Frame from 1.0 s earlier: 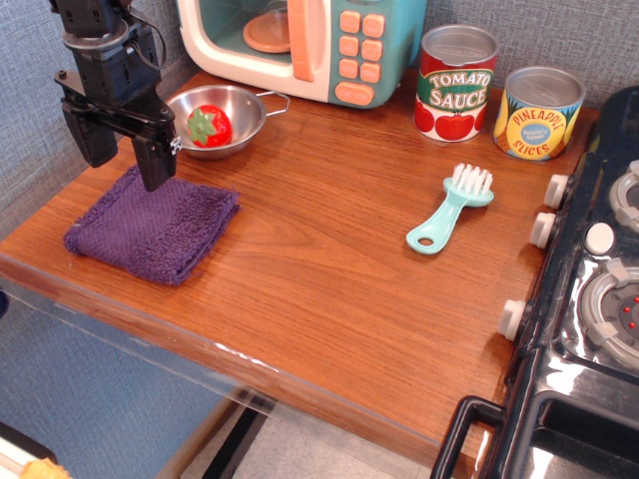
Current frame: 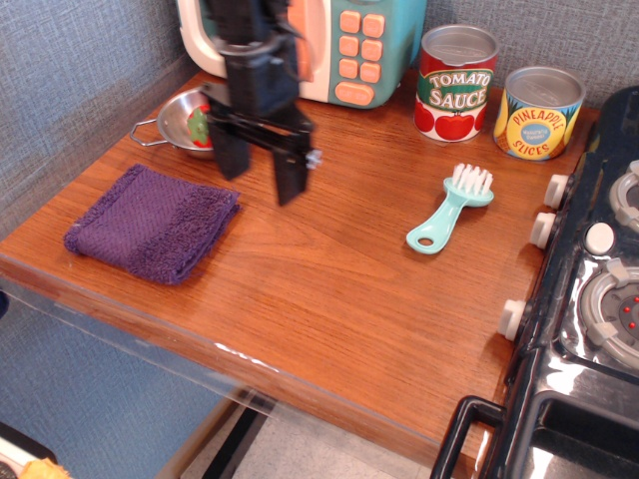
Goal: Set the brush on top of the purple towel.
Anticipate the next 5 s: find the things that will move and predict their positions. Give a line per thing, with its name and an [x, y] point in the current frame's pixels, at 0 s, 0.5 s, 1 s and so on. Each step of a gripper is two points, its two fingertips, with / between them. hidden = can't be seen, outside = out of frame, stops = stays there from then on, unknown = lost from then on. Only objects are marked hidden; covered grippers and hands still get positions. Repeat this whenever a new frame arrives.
teal brush with white bristles: [452, 208] [452, 208] [452, 208] [449, 205] [435, 195] [440, 186] [444, 182] [294, 196] [106, 194] [112, 201] [129, 206]
black robot gripper: [233, 177]/[290, 201] [304, 180]/[359, 205] [339, 191]/[394, 214] [374, 181]/[429, 209] [414, 188]/[460, 214] [416, 189]/[447, 207] [418, 191]/[440, 203] [273, 204]/[296, 214] [83, 203]/[107, 213] [91, 208]/[131, 224] [99, 159]/[150, 185]

